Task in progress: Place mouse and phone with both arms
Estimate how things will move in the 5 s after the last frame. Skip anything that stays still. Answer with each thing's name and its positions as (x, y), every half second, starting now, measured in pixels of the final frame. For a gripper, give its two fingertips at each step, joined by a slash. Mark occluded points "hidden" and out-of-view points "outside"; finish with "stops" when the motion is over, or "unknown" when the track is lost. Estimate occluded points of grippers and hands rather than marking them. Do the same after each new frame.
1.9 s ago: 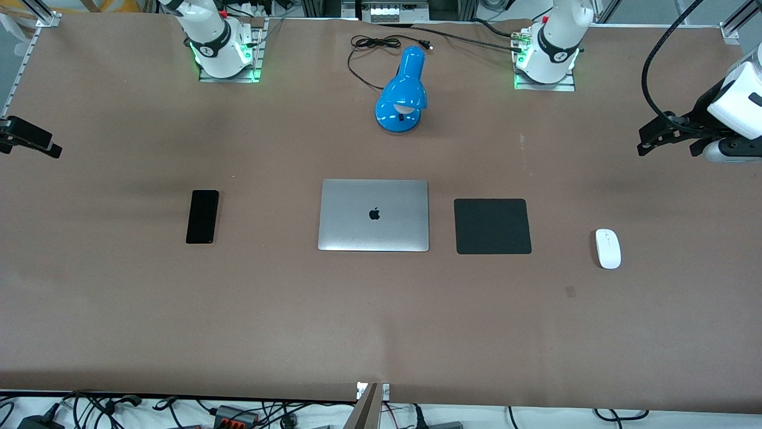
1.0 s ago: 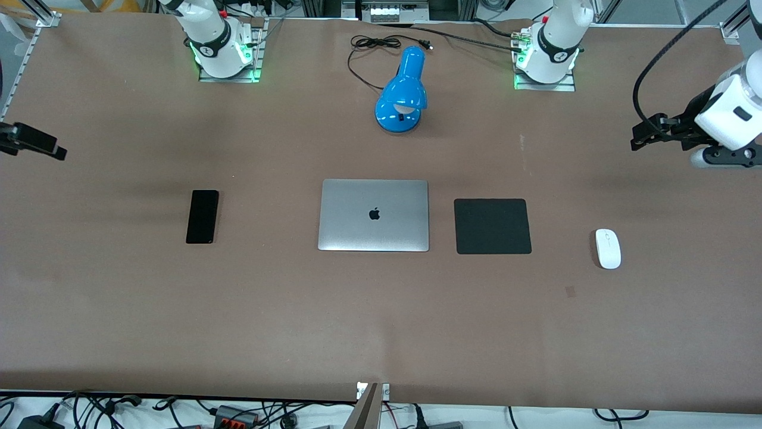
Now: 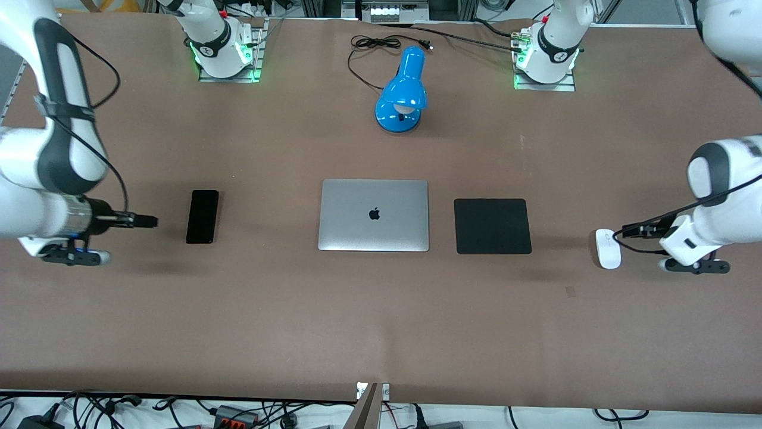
black smartphone: (202, 217) (202, 217) (202, 217) (202, 217) (202, 217) (202, 217) (202, 217) (202, 217) (210, 221) (229, 227) (251, 224)
robot's left gripper: (625, 234)/(661, 235) (603, 248)/(635, 250) (590, 253)/(622, 255) (593, 255)/(615, 256) (604, 251)/(625, 252) (567, 245)/(590, 248) (493, 237)/(515, 238) (487, 235)/(507, 235) (484, 233)/(510, 234) (486, 235)/(518, 235) (510, 222)/(548, 222)
robot's right gripper: (121, 219)/(154, 222) (167, 217)/(196, 224) (185, 215)/(214, 219) (186, 211)/(216, 212) (189, 212)/(218, 211) (189, 211)/(218, 210) (187, 210)/(216, 209) (190, 210)/(214, 209) (190, 215)/(214, 214) (234, 217)/(260, 218) (271, 211)/(295, 213)

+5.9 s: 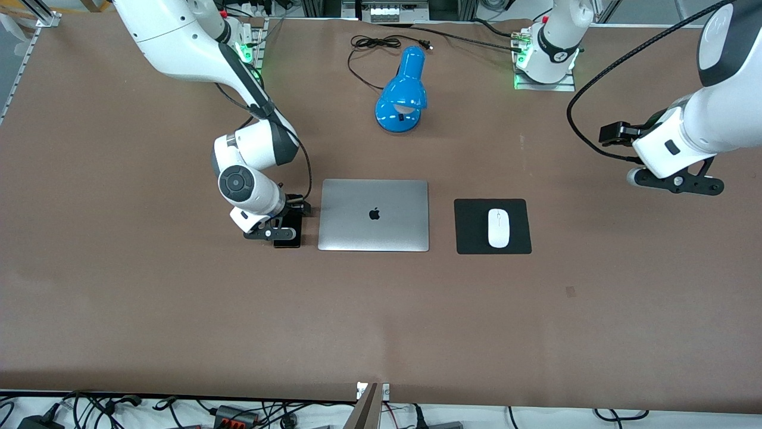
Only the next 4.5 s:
robot's left gripper: (606, 142)/(653, 148) (637, 159)/(684, 161) (637, 146)/(686, 148) stops
robot's right gripper: (276, 212)/(302, 212) (254, 223)/(286, 226) (149, 216)/(183, 223) (60, 171)/(100, 182) (11, 181)/(57, 193) (9, 145)/(53, 158) (21, 136)/(61, 148) (15, 138)/(55, 151) (14, 145)/(59, 154) (13, 149)/(60, 154)

